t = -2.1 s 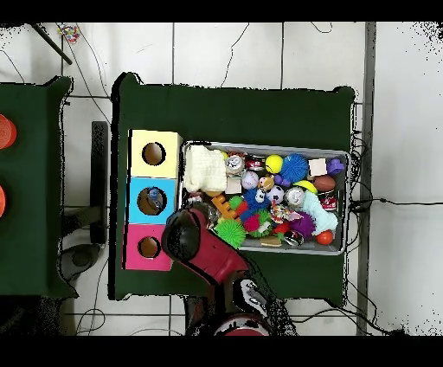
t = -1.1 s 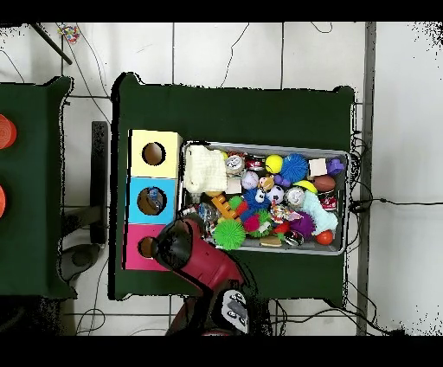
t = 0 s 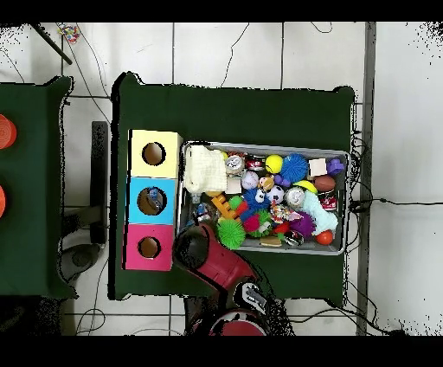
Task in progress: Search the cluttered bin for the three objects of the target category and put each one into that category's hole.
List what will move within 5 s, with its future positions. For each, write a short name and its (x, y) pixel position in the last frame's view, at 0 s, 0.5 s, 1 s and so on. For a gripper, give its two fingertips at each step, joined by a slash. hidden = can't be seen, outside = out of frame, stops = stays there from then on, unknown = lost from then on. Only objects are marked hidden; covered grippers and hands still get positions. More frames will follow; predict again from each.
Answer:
gripper: (214, 218)/(219, 229) (212, 215)/(217, 227) (208, 215)/(213, 227) (207, 215)/(211, 225) (209, 215)/(211, 219) (210, 217)/(212, 221) (212, 214)/(214, 218) (210, 202)/(212, 207) (212, 184)/(213, 187) (216, 172)/(216, 172) (222, 175)/(222, 175)

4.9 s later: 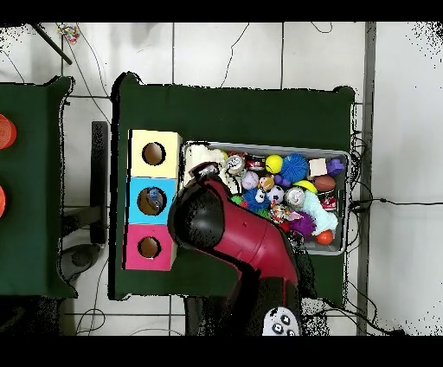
clear plastic bottle: hidden hidden (177, 208) (157, 212) (155, 206) (162, 198) (171, 191) (165, 190) (148, 193) (144, 192) (159, 191)
gripper: (222, 173)/(223, 173) (208, 189)/(208, 190) (181, 204)/(182, 205) (161, 216)/(161, 216) (162, 206)/(162, 206) (167, 194)/(167, 194) (180, 187)/(180, 187) (174, 184)/(175, 184) (148, 189)/(149, 189) (145, 190)/(146, 190) (164, 180)/(164, 180)

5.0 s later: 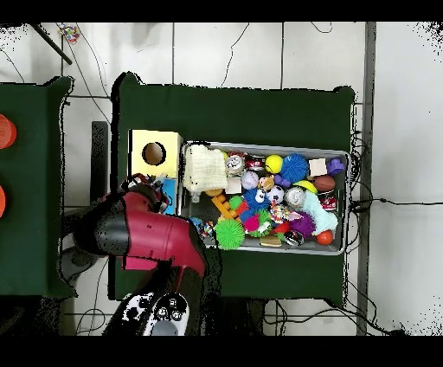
clear plastic bottle: (159, 191) (170, 188) (167, 187) (189, 184) (199, 202) (200, 207) (200, 207) (200, 207) hidden (200, 207) (200, 207)
gripper: (162, 180)/(163, 181) (176, 180)/(176, 180) (167, 180)/(175, 188) (153, 190)/(165, 199) (154, 190)/(165, 200) (155, 191)/(166, 200) (146, 197)/(158, 207) (152, 193)/(164, 204) (214, 174)/(223, 187) (249, 183)/(257, 196) (241, 194)/(250, 205)

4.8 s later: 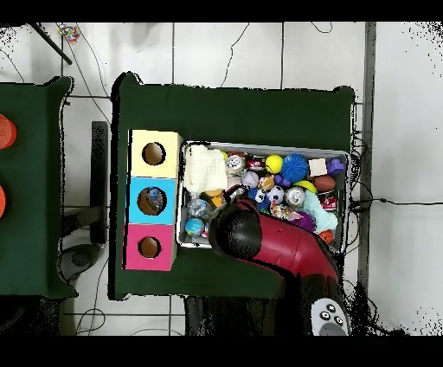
gripper: (246, 190)/(255, 201) (232, 199)/(241, 210) (214, 213)/(224, 223) (209, 224)/(219, 232) (211, 230)/(220, 238) (211, 227)/(220, 235) (210, 219)/(219, 228) (214, 200)/(223, 210) (214, 181)/(224, 190) (205, 166)/(215, 175) (213, 170)/(222, 179)

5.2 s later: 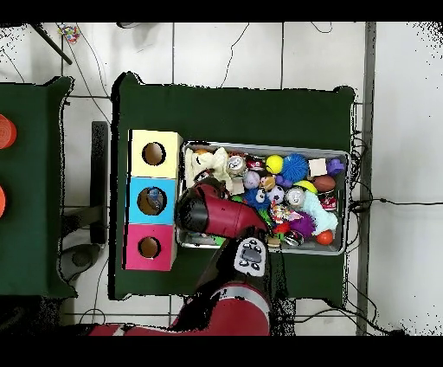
gripper: (216, 171)/(225, 180) (215, 183)/(224, 192) (197, 189)/(206, 198) (201, 190)/(210, 200) (226, 190)/(234, 199) (225, 195)/(234, 204) (209, 196)/(219, 204) (210, 195)/(220, 204) (224, 196)/(228, 200) (226, 194)/(226, 194) (226, 185)/(226, 185)

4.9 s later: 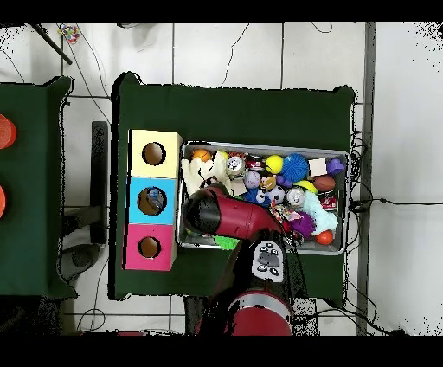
cream knitted cloth: (206, 177) (206, 174) (205, 172) (205, 172) (205, 172) (205, 170) (218, 161) (250, 157) (277, 173) (283, 181) (286, 183)
gripper: (226, 187)/(226, 187) (220, 171)/(230, 181) (213, 168)/(223, 177) (209, 171)/(216, 177) (213, 175)/(213, 175) (219, 171)/(219, 171) (225, 158)/(225, 158) (267, 154)/(267, 154) (308, 177)/(308, 177) (293, 189)/(293, 189) (269, 181)/(280, 190)

